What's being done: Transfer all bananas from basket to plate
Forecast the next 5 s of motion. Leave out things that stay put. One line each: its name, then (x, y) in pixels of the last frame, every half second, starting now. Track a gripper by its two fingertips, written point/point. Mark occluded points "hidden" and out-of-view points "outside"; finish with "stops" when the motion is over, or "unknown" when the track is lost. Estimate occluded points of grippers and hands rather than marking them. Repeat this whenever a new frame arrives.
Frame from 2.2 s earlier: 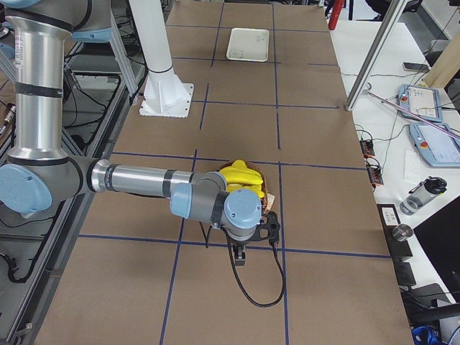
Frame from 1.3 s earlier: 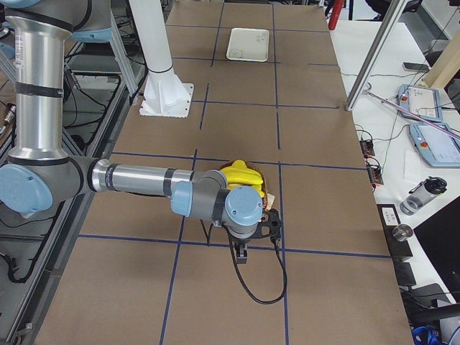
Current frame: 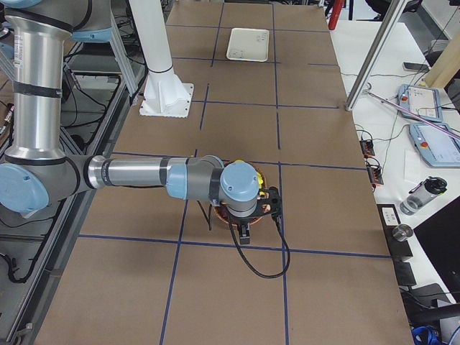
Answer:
yellow banana: (240, 199) (240, 199) (240, 199) (240, 199) (240, 199) (240, 199) (240, 199) (240, 199) (243, 197) (251, 177) (263, 144)
robot's right gripper: (242, 210)/(244, 236) (231, 192)/(230, 218) (233, 193)/(230, 217) (229, 191)/(227, 214) (228, 190)/(226, 212) (228, 189)/(227, 211) (229, 189)/(228, 210) (231, 191)/(230, 209) (231, 193)/(231, 202) (236, 178)/(236, 189) (238, 163)/(238, 174)

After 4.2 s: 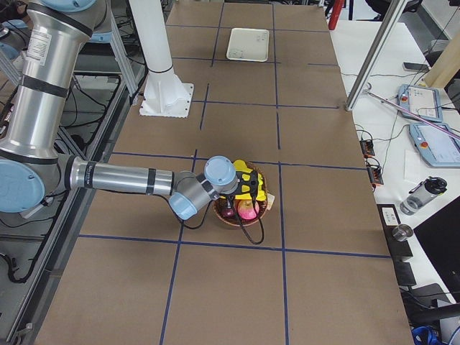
yellow banana: (244, 196) (256, 163) (268, 131) (276, 101) (263, 83) (251, 64) (245, 56) (243, 54) stops
robot's left gripper: outside outside outside outside (264, 8)/(265, 11) (265, 27)/(267, 26) (259, 39)/(263, 33) (250, 47)/(255, 40) (246, 54)/(252, 46) (243, 57)/(248, 50) (243, 56)/(246, 52)
robot's right gripper: (233, 189)/(233, 199) (236, 171)/(236, 182) (246, 147)/(247, 158) (268, 94)/(268, 103) (255, 75)/(255, 83) (241, 60)/(242, 68) (236, 52)/(236, 59) (234, 50)/(234, 58) stops

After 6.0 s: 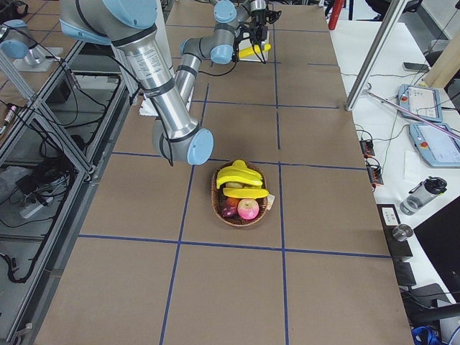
yellow banana: (254, 50) hidden hidden hidden (249, 32) stops
robot's left gripper: (258, 53)/(261, 51) (262, 41)/(264, 42) (253, 36)/(255, 37) (253, 34)/(255, 36) (253, 31)/(255, 35) (255, 26)/(259, 31) (259, 22)/(262, 26) (260, 24)/(263, 27) (259, 29)/(262, 32) (258, 30)/(261, 34) (256, 32)/(260, 35)
robot's right gripper: (237, 41)/(237, 59) (247, 48)/(246, 66) (250, 51)/(249, 69) (251, 53)/(249, 70) (251, 52)/(249, 70) (255, 60)/(252, 77) (244, 96)/(243, 113) (238, 123)/(239, 138) (238, 138)/(239, 152) (237, 146)/(239, 159) (233, 154)/(237, 167)

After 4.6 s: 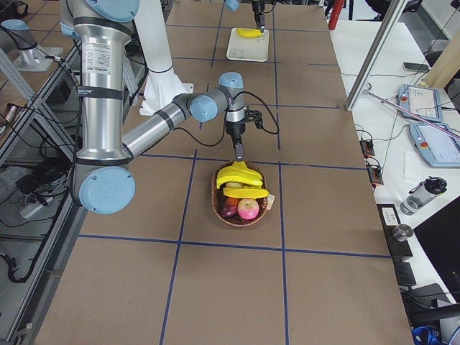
long yellow banana: (239, 180) (239, 180) (239, 180) (239, 180) (239, 180) (241, 180) (242, 180) (244, 180) (250, 163) (254, 133) (256, 96)
robot's left gripper: (258, 31)/(261, 34) (256, 32)/(260, 35) (256, 33)/(260, 36) (256, 33)/(259, 36) (256, 33)/(259, 36) (256, 33)/(259, 36) (256, 33)/(259, 36) (256, 33)/(259, 36) (256, 33)/(259, 36) (258, 35)/(261, 37) (260, 41)/(265, 41)
robot's right gripper: (236, 148)/(239, 161) (232, 155)/(236, 168) (228, 162)/(232, 175) (228, 168)/(231, 181) (228, 172)/(232, 184) (230, 173)/(233, 185) (232, 176)/(234, 184) (235, 176)/(236, 182) (241, 162)/(242, 169) (249, 127)/(250, 135) (252, 86)/(252, 94)

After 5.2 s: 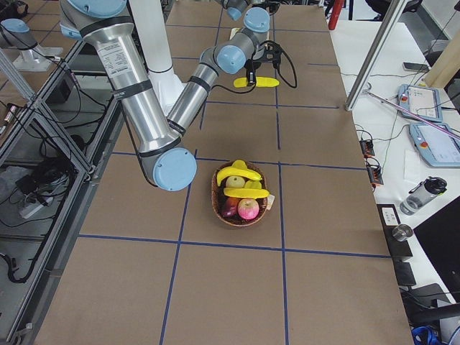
long yellow banana: (257, 82) (249, 73) (241, 65) (239, 63) (238, 62) (239, 62) (239, 61) (247, 56) (254, 48) (252, 43) (251, 40)
robot's left gripper: (258, 42)/(264, 40) (254, 46)/(260, 41) (244, 59)/(251, 53) (239, 66)/(246, 60) (236, 70)/(243, 64) (239, 70)/(241, 68) (241, 68)/(244, 66) (254, 63)/(256, 62) (257, 52)/(260, 52) (253, 42)/(254, 44) (253, 41)/(255, 43)
robot's right gripper: (248, 78)/(249, 86) (236, 68)/(237, 75) (232, 62)/(233, 68) (230, 60)/(231, 67) (230, 60)/(230, 67) (230, 59)/(230, 66) (229, 53)/(230, 69) (229, 51)/(231, 68) (232, 56)/(233, 74) stops

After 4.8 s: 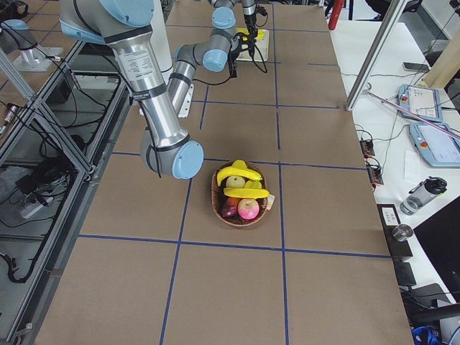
robot's left gripper: (252, 41)/(254, 43) (253, 40)/(255, 43) (251, 34)/(255, 40) (255, 29)/(259, 32) (258, 29)/(262, 32) (257, 35)/(261, 38) (256, 39)/(260, 41) stops
robot's right gripper: (234, 59)/(235, 76) (234, 59)/(235, 77) (237, 62)/(237, 80) (239, 90)/(237, 106) (235, 126)/(236, 141) (232, 146)/(233, 159) (230, 158)/(232, 170) (230, 163)/(232, 175) (229, 166)/(232, 177) (229, 170)/(231, 177) (232, 171)/(233, 176)

